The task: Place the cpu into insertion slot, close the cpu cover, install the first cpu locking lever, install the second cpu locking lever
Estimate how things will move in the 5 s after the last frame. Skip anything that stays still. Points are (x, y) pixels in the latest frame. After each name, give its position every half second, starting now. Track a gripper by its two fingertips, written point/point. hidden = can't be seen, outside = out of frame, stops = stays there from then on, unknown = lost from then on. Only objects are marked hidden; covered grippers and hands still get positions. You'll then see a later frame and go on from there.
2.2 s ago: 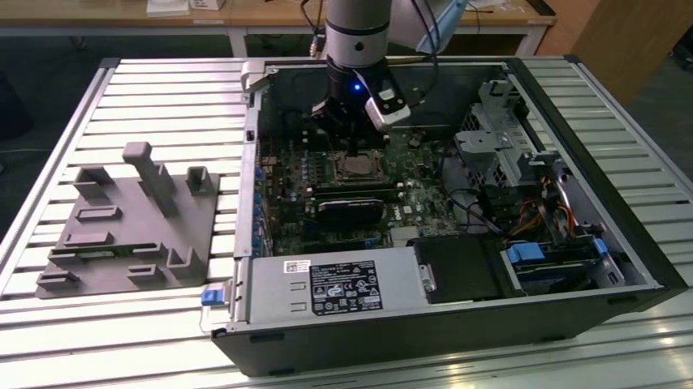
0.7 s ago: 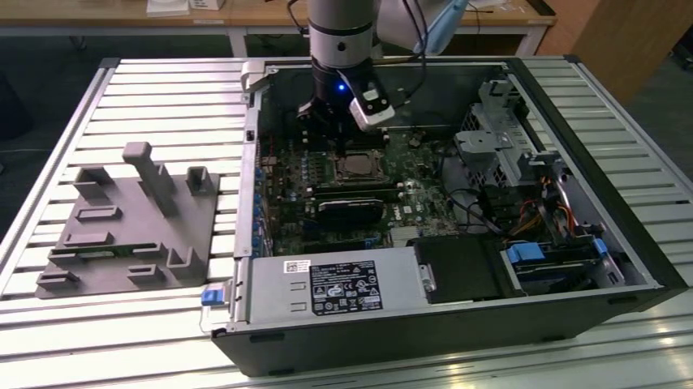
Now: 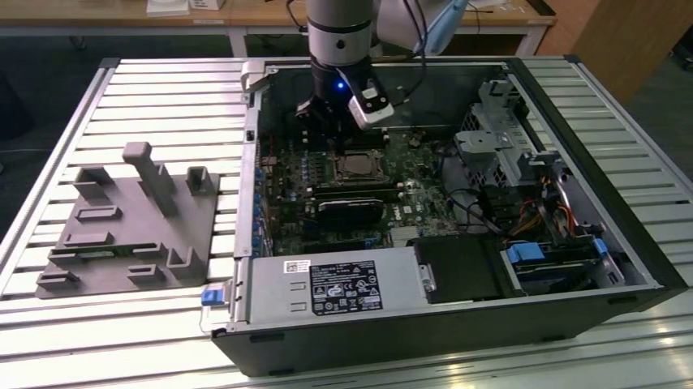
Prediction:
gripper: (341, 159)/(341, 159) (341, 156)/(341, 156) (341, 154)/(341, 154) (341, 154)/(340, 154) (336, 154)/(336, 154) (331, 153)/(330, 153) (326, 152)/(326, 152) (323, 148)/(322, 148) (319, 142)/(319, 142) (317, 136)/(317, 136) (317, 134)/(317, 134)

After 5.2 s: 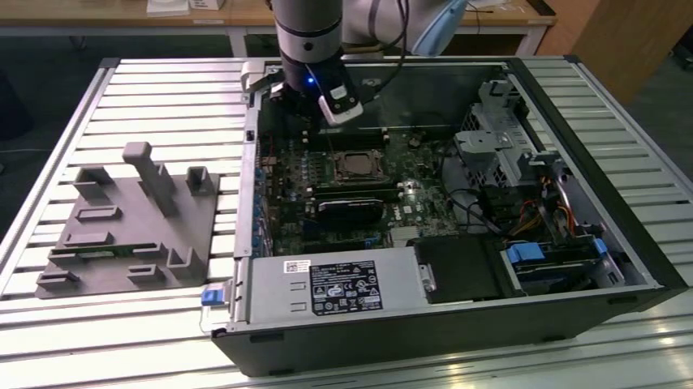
metal cpu locking lever: (329, 139) (329, 139) (330, 139) (332, 138) (337, 138) (352, 144) stops
gripper: (318, 134)/(317, 134) (321, 135)/(321, 135) (325, 135)/(325, 135) (329, 135)/(329, 135) (333, 135)/(333, 135) (336, 135)/(336, 135) (338, 135)/(338, 135) (339, 136)/(338, 136) (340, 139)/(339, 139) (341, 143)/(341, 143) (342, 145)/(342, 145)

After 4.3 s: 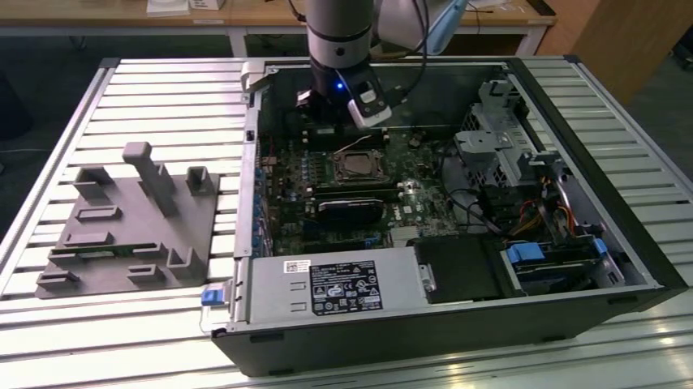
gripper: (341, 141)/(340, 141) (341, 144)/(341, 144) (343, 147)/(342, 147) (344, 149)/(344, 149) (347, 151)/(346, 151) (349, 153)/(349, 153) (351, 154)/(351, 154) (353, 153)/(353, 153) (357, 152)/(356, 152) stops

